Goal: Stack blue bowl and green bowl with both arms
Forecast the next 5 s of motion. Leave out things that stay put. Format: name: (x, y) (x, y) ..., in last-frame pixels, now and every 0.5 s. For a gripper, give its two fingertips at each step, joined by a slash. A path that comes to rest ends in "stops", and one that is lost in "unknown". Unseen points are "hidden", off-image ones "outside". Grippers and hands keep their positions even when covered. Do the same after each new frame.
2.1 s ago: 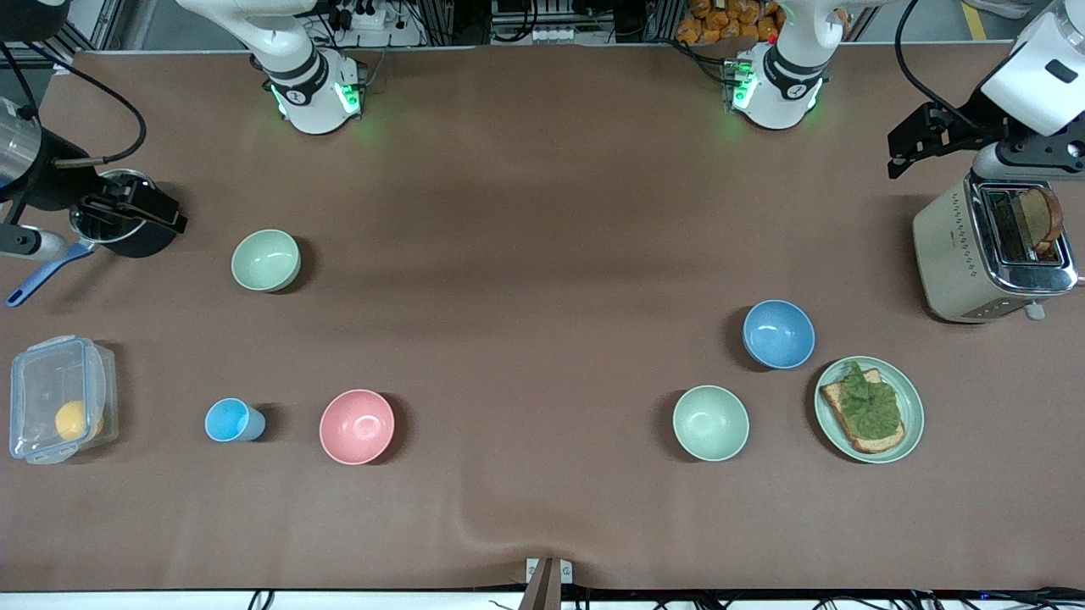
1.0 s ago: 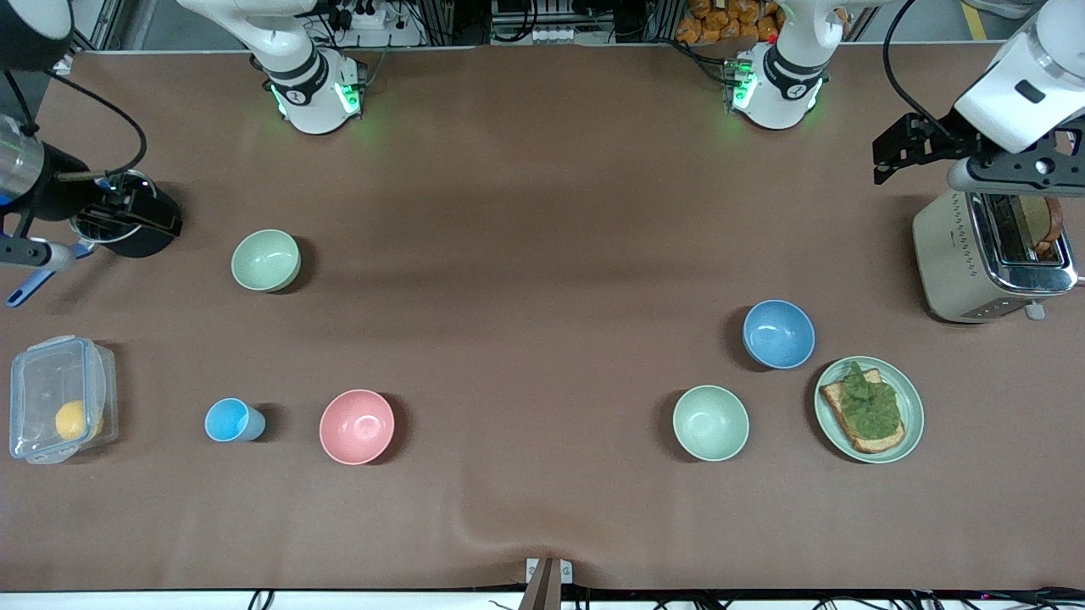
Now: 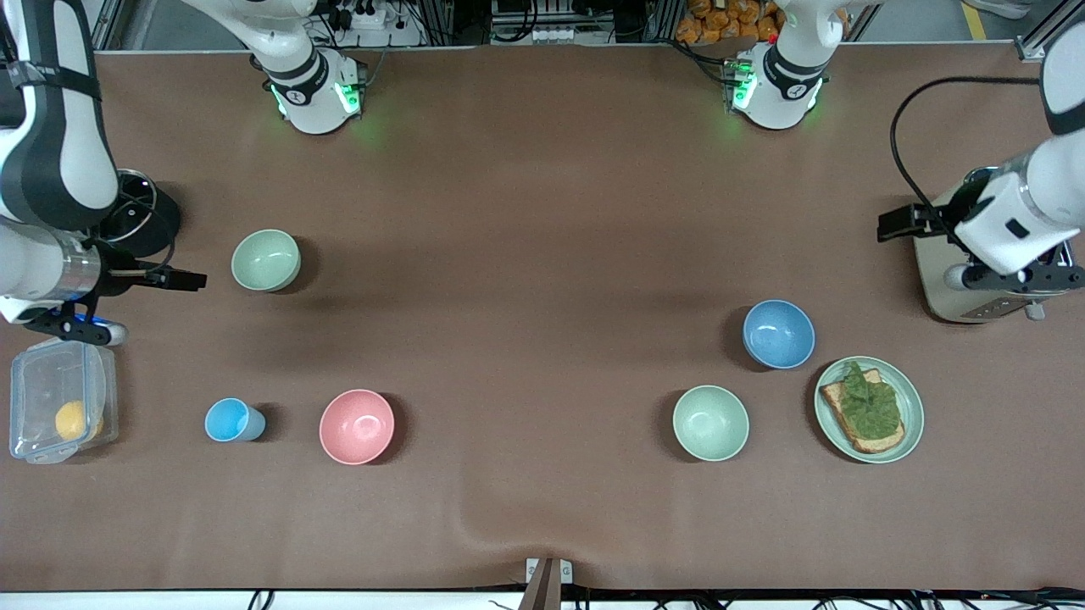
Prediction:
green bowl: (266, 261) (266, 261) (266, 261) (266, 261) (266, 261) (281, 265) (300, 270) (318, 275) (389, 274) (473, 272) (522, 265)
blue bowl: (778, 334) (778, 334) (778, 334) (778, 334) (778, 334) (780, 338) (782, 343) (784, 348) (811, 357) (844, 367) (887, 373)
robot's left gripper: (882, 238)/(946, 238) (885, 284)/(940, 279) (829, 302)/(878, 300) (808, 321)/(854, 319) (793, 333)/(835, 331) (788, 338)/(830, 336) (788, 339)/(819, 338) (807, 346)/(809, 346) (851, 360)/(854, 359) (847, 361)/(848, 360) (897, 364)/(897, 363)
robot's right gripper: (153, 270)/(203, 281) (195, 275)/(239, 285) (195, 273)/(236, 281) (213, 278)/(253, 283) (219, 276)/(257, 278) (231, 272)/(255, 272) (239, 269)/(240, 269) (280, 273)/(282, 273) (382, 259)/(383, 260) (471, 257)/(472, 258) (500, 244)/(502, 245)

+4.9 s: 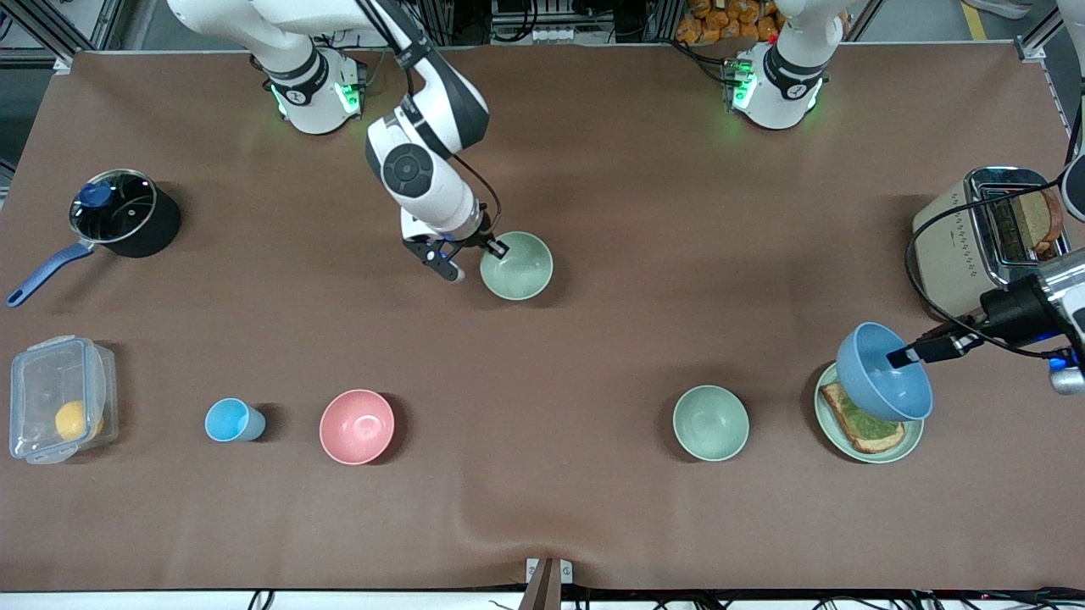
green bowl: (517, 266) (541, 263) stops
blue bowl: (883, 373) (902, 374) (842, 341) (773, 322) (715, 308) (646, 287) (584, 263) (553, 252) (540, 255) stops
robot's left gripper: (892, 362)/(893, 361) (904, 364)/(904, 363) (859, 336)/(860, 335) (798, 317)/(800, 317) (741, 305)/(743, 305) (677, 280)/(679, 279) (612, 254)/(614, 254) (579, 241)/(582, 240) (570, 245)/(572, 244) (549, 255)/(576, 245) (617, 310)/(663, 289)
robot's right gripper: (492, 248)/(494, 249) (518, 243)/(522, 246) (501, 225)/(527, 249) (461, 242)/(487, 277) (471, 260)/(490, 296) (495, 258)/(511, 293) stops

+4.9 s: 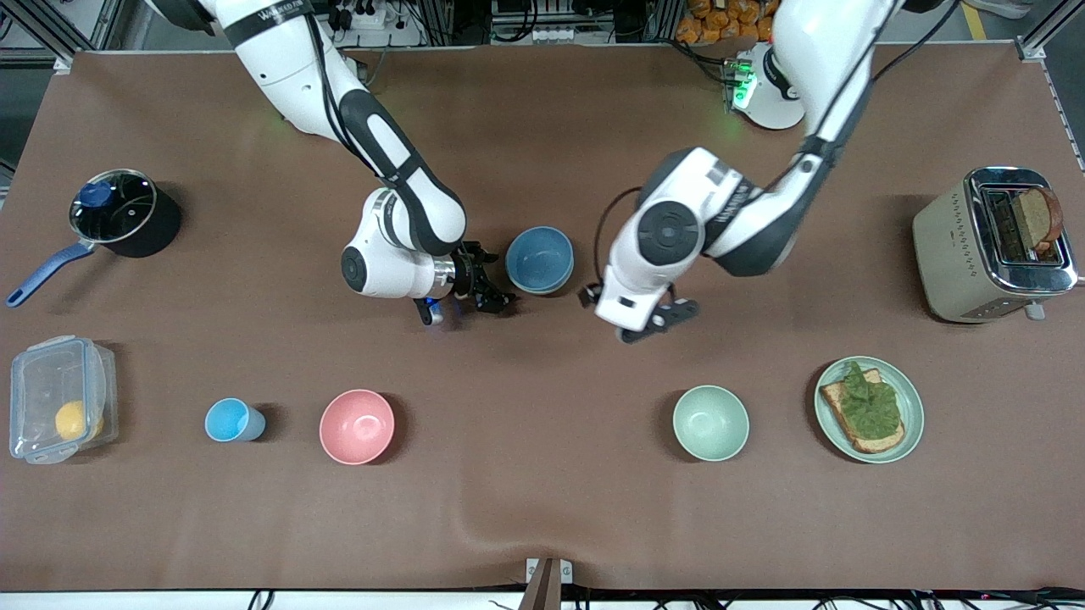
robot's left gripper: (595, 297)/(640, 278) (708, 338)/(760, 318) (798, 340)/(856, 325) (843, 296)/(908, 283) (861, 250)/(930, 243) (879, 225)/(951, 225) (894, 209)/(967, 208) stops
robot's right gripper: (497, 259)/(512, 295) (495, 263)/(510, 299) (462, 260)/(480, 296) (393, 251)/(420, 285) (303, 248)/(339, 277) (234, 253)/(278, 273) (159, 239)/(215, 257) (94, 229)/(158, 231) (38, 229)/(107, 230) (15, 200)/(89, 198) (13, 202)/(89, 198)

